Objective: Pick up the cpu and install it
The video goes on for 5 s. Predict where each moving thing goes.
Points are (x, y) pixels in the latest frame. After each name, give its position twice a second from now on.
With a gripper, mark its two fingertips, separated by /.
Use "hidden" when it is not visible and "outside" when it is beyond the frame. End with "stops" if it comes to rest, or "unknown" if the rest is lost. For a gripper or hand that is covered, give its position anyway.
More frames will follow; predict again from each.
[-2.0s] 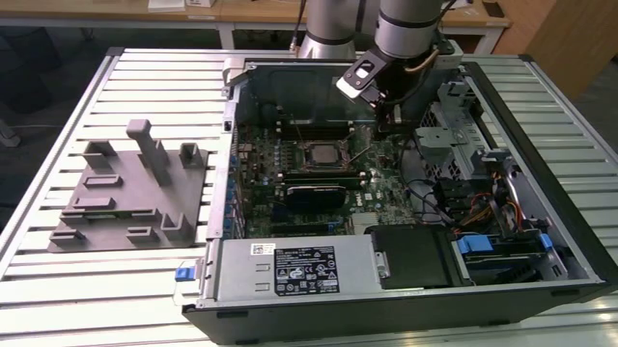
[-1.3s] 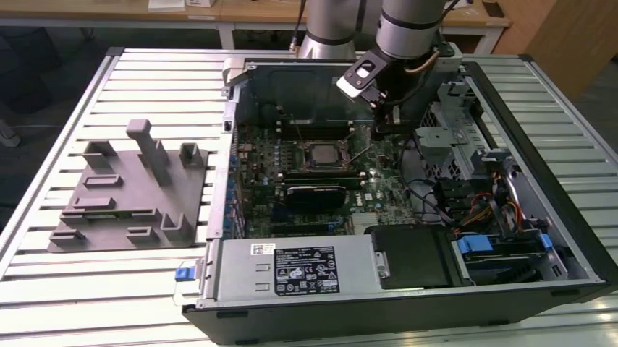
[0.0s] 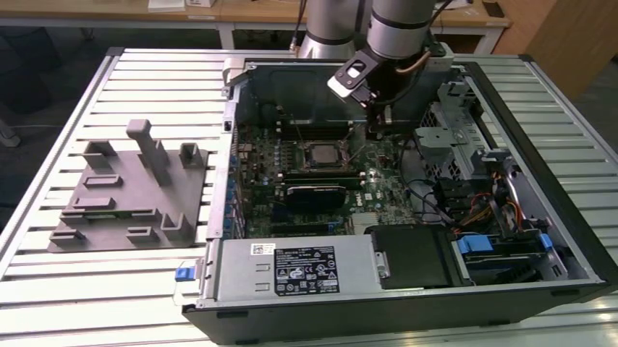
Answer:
metal CPU socket lever: (357, 152) (354, 150) (350, 149) (346, 149) (344, 149) (344, 149) (343, 149) stops
gripper: (370, 138)/(370, 138) (363, 138)/(363, 138) (356, 138)/(356, 138) (350, 138)/(350, 138) (346, 139)/(346, 138) (346, 139)/(346, 138) (343, 140)/(343, 140) (342, 141)/(342, 140) (339, 141)/(339, 141) (335, 141)/(335, 141) (332, 142)/(332, 142)

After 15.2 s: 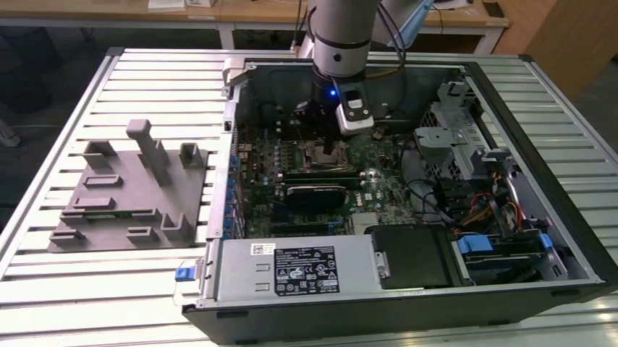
gripper: (328, 152)/(328, 152) (328, 152)/(328, 152) (329, 152)/(328, 151) (329, 151)/(328, 151) (329, 151)/(329, 151) (329, 151)/(328, 151) (326, 151)/(326, 151) (321, 152)/(321, 152) (317, 153)/(317, 153) (315, 153)/(314, 153) (312, 154)/(311, 154)

